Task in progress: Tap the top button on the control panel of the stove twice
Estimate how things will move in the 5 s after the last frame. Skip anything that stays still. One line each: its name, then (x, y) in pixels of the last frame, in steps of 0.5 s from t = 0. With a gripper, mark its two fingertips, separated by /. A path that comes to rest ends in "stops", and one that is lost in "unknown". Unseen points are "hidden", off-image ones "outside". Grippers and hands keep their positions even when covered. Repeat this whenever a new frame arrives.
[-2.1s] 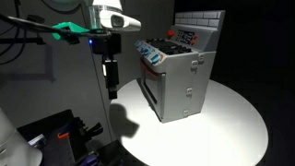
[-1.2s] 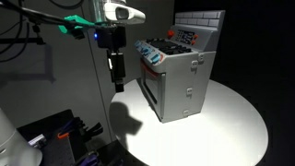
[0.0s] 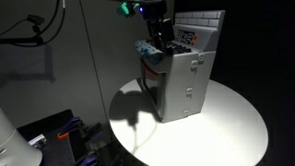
gripper: (170, 54)/(160, 49) (184, 49)/(174, 44) (187, 49)/(176, 44) (186, 50)/(176, 44) (191, 46)/(181, 41) (194, 45)/(184, 40) (196, 48)/(188, 42) (199, 47)/(191, 41) (200, 47)/(192, 42) (200, 48)/(192, 42) (201, 50)/(193, 44)

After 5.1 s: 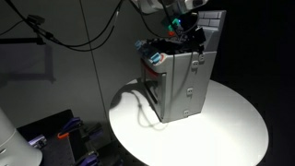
gripper: (201, 50)/(193, 44) (202, 48)/(194, 43) (202, 44)/(193, 39) (200, 44)/(192, 39) (198, 46)/(190, 41) (198, 48)/(190, 43) (199, 48)/(191, 43) (200, 48)/(193, 43) stops

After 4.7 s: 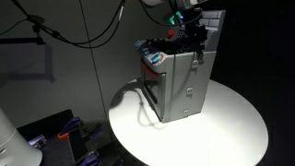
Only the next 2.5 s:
gripper: (202, 50)/(194, 45) (202, 47)/(194, 43) (197, 41)/(188, 37) (184, 39)/(174, 36) (167, 38)/(158, 35) (147, 36)/(139, 33)

